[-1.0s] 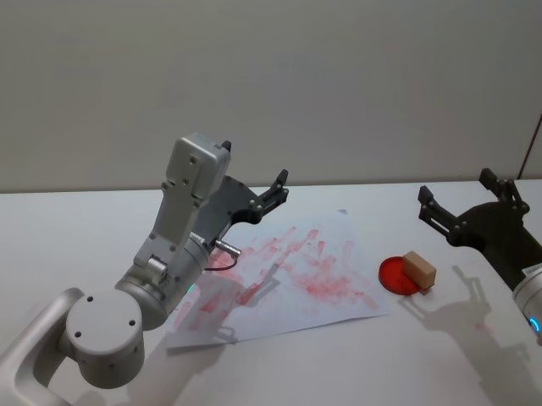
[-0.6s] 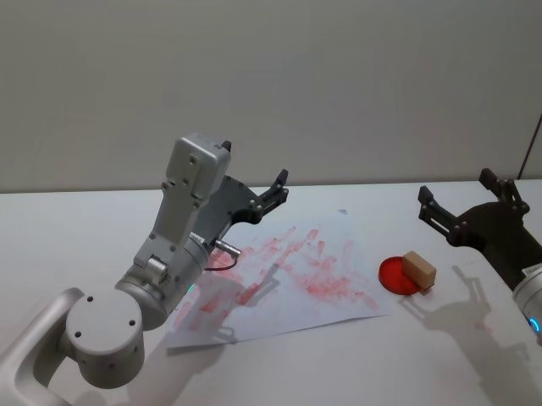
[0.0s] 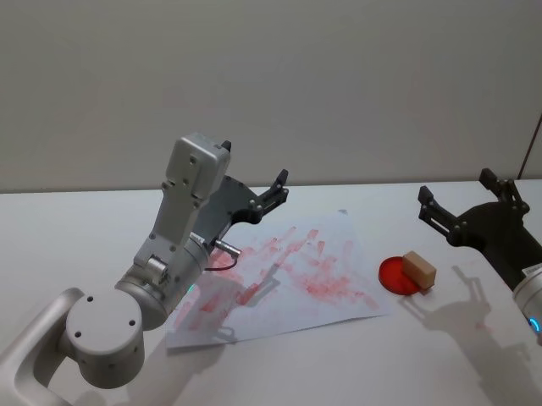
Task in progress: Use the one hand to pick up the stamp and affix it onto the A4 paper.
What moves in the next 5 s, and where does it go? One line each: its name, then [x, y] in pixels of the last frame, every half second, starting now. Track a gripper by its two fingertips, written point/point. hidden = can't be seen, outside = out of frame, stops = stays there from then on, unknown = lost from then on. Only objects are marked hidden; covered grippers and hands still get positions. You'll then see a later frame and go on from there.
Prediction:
wooden block stamp: [418, 271] [418, 271] [418, 271] [418, 271] [418, 271] [418, 271] [416, 267] [403, 250] [390, 233] [368, 244] [342, 261]
robot's right gripper: [423, 194]/[480, 176] [447, 214]/[504, 198] [456, 251]/[510, 234] [422, 270]/[468, 249] [399, 279]/[443, 257] [394, 276]/[426, 258] [402, 271]/[415, 263] [403, 268]/[413, 263] [381, 234]/[390, 227] [335, 228]/[343, 222] [315, 260]/[323, 253]

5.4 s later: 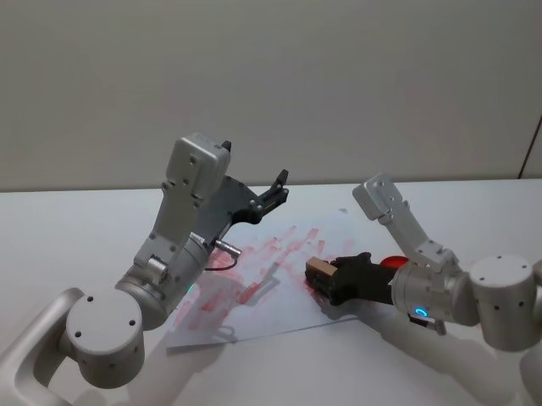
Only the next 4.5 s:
wooden block stamp: [322, 274] [322, 270] [333, 234] [387, 206] [425, 224] [434, 244] [422, 255] [413, 265] stops
robot's right gripper: [310, 277]/[318, 270] [309, 278]/[317, 272] [319, 233]/[327, 226] [374, 197]/[384, 192] [415, 225]/[425, 221] [418, 244]/[428, 240] [407, 256]/[417, 251] [401, 261]/[410, 256] [388, 267]/[416, 252] [382, 271]/[422, 249]

